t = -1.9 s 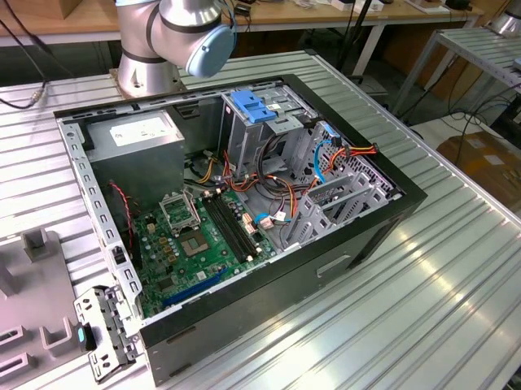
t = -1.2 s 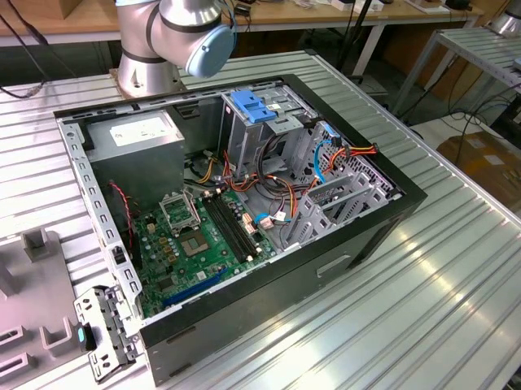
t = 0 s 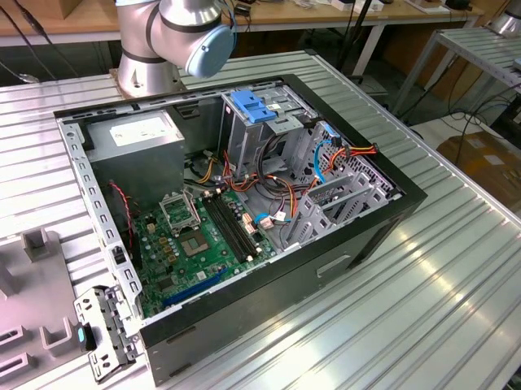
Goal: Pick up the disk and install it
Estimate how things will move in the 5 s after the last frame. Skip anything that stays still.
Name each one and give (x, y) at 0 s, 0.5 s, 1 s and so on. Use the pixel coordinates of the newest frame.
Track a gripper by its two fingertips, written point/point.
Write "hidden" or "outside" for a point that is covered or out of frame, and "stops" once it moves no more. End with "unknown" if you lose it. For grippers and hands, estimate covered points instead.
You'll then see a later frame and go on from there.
hard disk in blue caddy: hidden hidden hidden hidden hidden hidden hidden hidden hidden (2, 62) (15, 58)

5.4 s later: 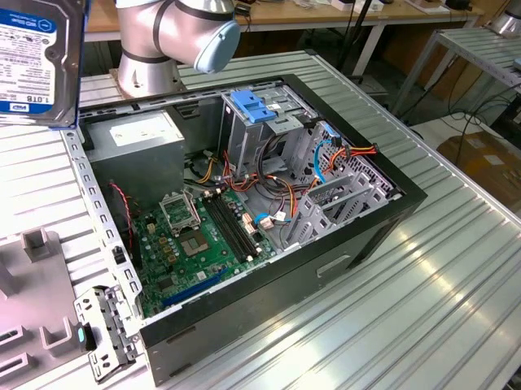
hard disk in blue caddy: (29, 55) (60, 52) (93, 48) (129, 45) (158, 42) (177, 41) (185, 40) (186, 40) (189, 41) (192, 43) (196, 46)
gripper: outside (26, 2)/(29, 14) (67, 1)/(72, 11) outside/(106, 10) outside/(155, 7) outside/(176, 6) outside/(178, 6) outside/(179, 7) outside/(180, 8) (175, 1)/(184, 10) (181, 5)/(190, 15)

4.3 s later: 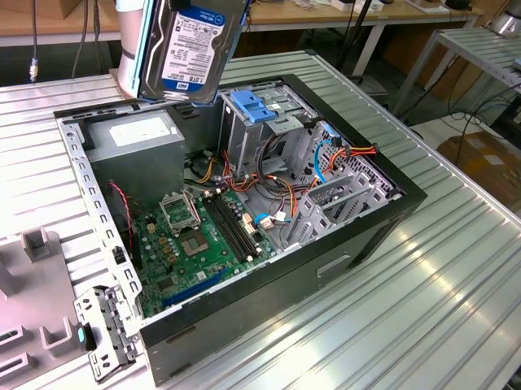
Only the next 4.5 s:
hard disk in blue caddy: (190, 42) (194, 45) (198, 47) (202, 49) (205, 51) (210, 54) (215, 58) (220, 63) (226, 68) (231, 71)
gripper: outside/(182, 9) (179, 4)/(189, 14) (182, 6)/(192, 16) (186, 9)/(196, 19) (189, 10)/(199, 20) (193, 12)/(204, 22) (198, 15)/(208, 25) (204, 21)/(216, 32) (210, 25)/(221, 36) (215, 29)/(227, 40)

